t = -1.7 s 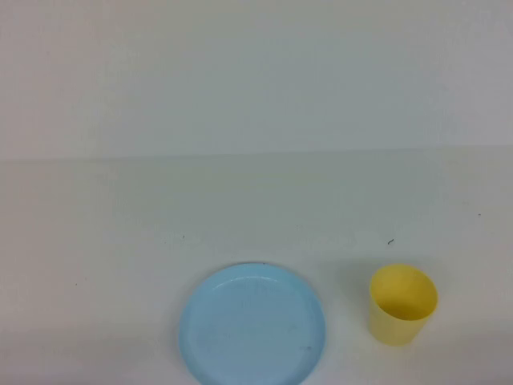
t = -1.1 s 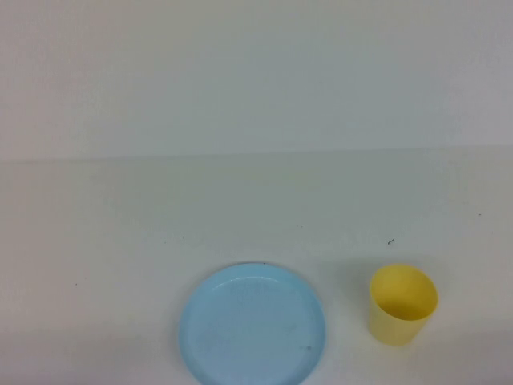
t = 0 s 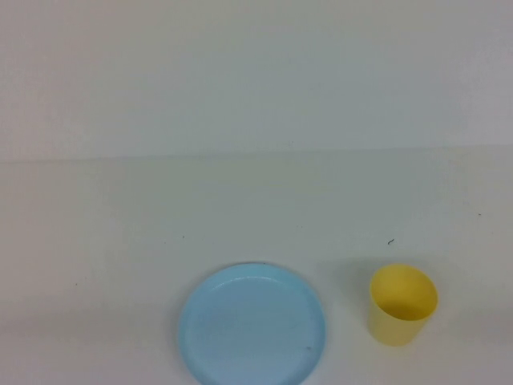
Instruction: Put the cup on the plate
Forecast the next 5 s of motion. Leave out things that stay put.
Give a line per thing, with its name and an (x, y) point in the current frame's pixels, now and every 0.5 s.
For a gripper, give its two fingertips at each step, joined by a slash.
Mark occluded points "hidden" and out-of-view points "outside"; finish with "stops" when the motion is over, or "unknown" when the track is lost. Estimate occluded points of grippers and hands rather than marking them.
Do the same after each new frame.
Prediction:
light blue plate: (252, 328) (252, 328) (252, 328) (252, 328) (252, 328) (250, 333) (247, 340) (244, 347) (266, 323) (294, 291) (298, 315)
robot's left gripper: outside outside (17, 296)/(22, 296) (185, 303)/(210, 314) (185, 305)/(210, 316) (179, 307)/(203, 316) (171, 321)/(187, 326) (181, 332)/(182, 333) (213, 296)/(213, 296) (240, 254)/(240, 254) (243, 279)/(246, 280)

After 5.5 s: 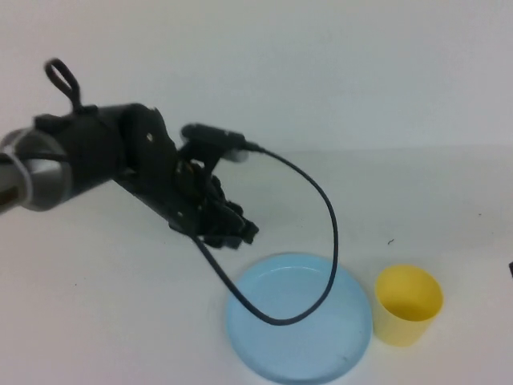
yellow cup: (408, 305) (408, 305) (408, 305) (416, 301) (369, 237) (299, 272) (301, 290) stops
robot's left gripper: (227, 228)/(238, 233) (99, 137)/(99, 137) outside outside outside outside outside outside outside outside outside
robot's right gripper: outside (441, 261)/(468, 243) (413, 292)/(436, 276) (427, 295)/(429, 294) (387, 233)/(389, 232) (311, 263)/(313, 262) (313, 282)/(315, 281) (300, 292)/(323, 277) (343, 147)/(365, 133) (493, 209)/(500, 202) outside

